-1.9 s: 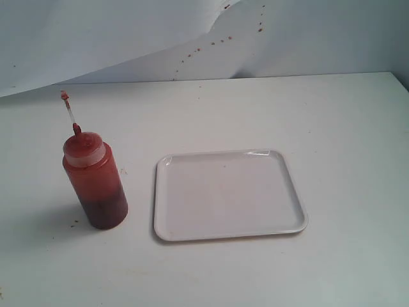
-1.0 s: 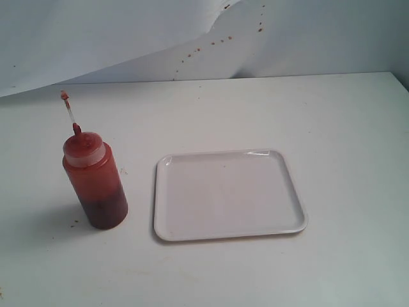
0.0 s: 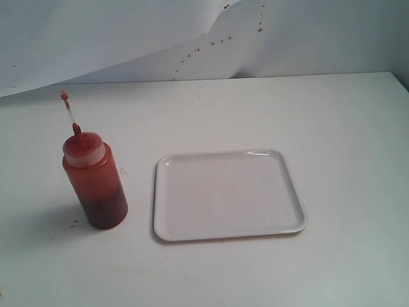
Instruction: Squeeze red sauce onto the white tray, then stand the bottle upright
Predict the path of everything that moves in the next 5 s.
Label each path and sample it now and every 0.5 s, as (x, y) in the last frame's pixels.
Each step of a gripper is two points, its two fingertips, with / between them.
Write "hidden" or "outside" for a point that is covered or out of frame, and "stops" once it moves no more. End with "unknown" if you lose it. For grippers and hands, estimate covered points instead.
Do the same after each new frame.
robot's left gripper: outside outside (65, 144)/(65, 144) (37, 156)/(37, 156) (46, 220)/(46, 220) (55, 234)/(55, 234) (78, 242)/(81, 245) (76, 225)/(115, 248) (65, 209)/(109, 227) (73, 180)/(115, 203) (89, 189)/(126, 211)

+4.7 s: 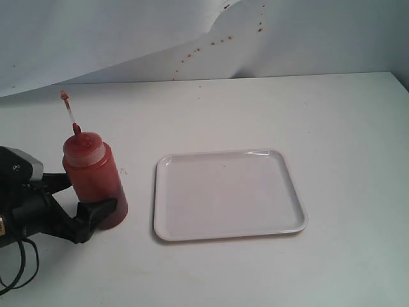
red sauce squeeze bottle: (95, 180) (97, 178) (98, 175) (99, 173) (100, 171) (101, 169) (101, 169) (101, 169) (99, 171) (99, 171) (106, 164)
robot's left gripper: (75, 179)/(116, 203) (98, 185)/(132, 210) (96, 176)/(131, 206) (102, 177)/(135, 206) (103, 173)/(136, 202) (106, 172)/(135, 197) (110, 175)/(132, 195) (110, 175)/(132, 195) (108, 175)/(130, 200) (108, 171)/(129, 197) (114, 177)/(134, 205)

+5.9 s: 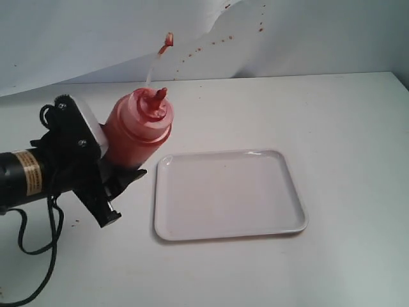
red sauce squeeze bottle: (131, 136) (135, 106) (145, 88) (159, 79) (168, 79) (175, 81) (181, 84) stops
robot's left gripper: (123, 136)/(144, 174) (108, 85)/(128, 126) (134, 69)/(133, 113) (149, 35)/(125, 73) (163, 29)/(135, 63) (171, 33)/(142, 65) (180, 38)/(149, 69) (183, 40)/(152, 69) stops
robot's right gripper: outside (380, 6)/(380, 6) (303, 32)/(303, 32) (251, 52)/(257, 40) (231, 82)/(262, 44) (198, 89)/(220, 63) (182, 97)/(201, 72) (169, 107)/(183, 87) (168, 105)/(182, 84) (164, 104)/(186, 75) (165, 103)/(183, 77)

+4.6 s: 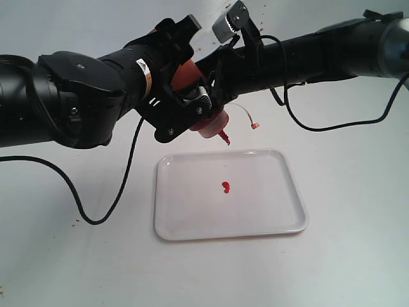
red sauce squeeze bottle: (183, 83) (185, 83) (187, 83) (187, 82) (187, 82) (187, 82) (187, 82) (178, 80) (165, 76) (154, 77) (131, 69)
robot's left gripper: (184, 39)/(153, 69) (187, 41)/(155, 70) (188, 41)/(156, 70) (188, 41)/(156, 70) (188, 41)/(156, 70) (188, 41)/(156, 70) (188, 41)/(157, 70) (187, 41)/(155, 70) (159, 36)/(130, 69) (150, 35)/(126, 72) (79, 52)/(102, 100)
robot's right gripper: (163, 104)/(186, 74) (167, 103)/(180, 83) (167, 104)/(180, 82) (162, 107)/(181, 76) (162, 102)/(180, 76) (164, 99)/(177, 78) (164, 98)/(177, 78) (160, 102)/(179, 73) (159, 96)/(179, 70) (203, 69)/(218, 50) (254, 58)/(269, 50)

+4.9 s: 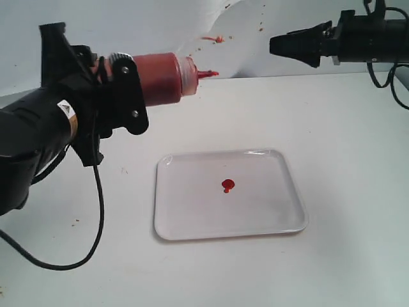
red sauce squeeze bottle: (139, 81) (105, 35) (107, 42) (116, 53) (125, 63) (130, 73) (128, 82) (125, 92) (112, 157) (93, 178) (98, 173)
robot's left gripper: (95, 58)/(108, 106) (50, 36)/(99, 74) (65, 63)/(114, 90) (85, 74)/(131, 101) (111, 107)/(150, 132) (107, 107)/(147, 132) (86, 106)/(146, 142) (14, 151)/(79, 186) outside/(10, 174) outside/(9, 166) outside
robot's right gripper: (271, 45)/(287, 38) (180, 83)/(195, 76) (152, 55)/(170, 47) (94, 70)/(116, 48) (102, 89)/(118, 68) (103, 93)/(120, 71) (85, 94)/(107, 72) (99, 97)/(123, 74) (94, 172)/(113, 145) (77, 198)/(96, 165) (76, 198)/(104, 152)

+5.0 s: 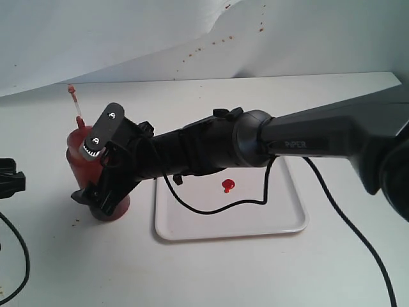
robot's right gripper: (76, 198)/(104, 152) (42, 147)/(81, 92) outside outside outside stops

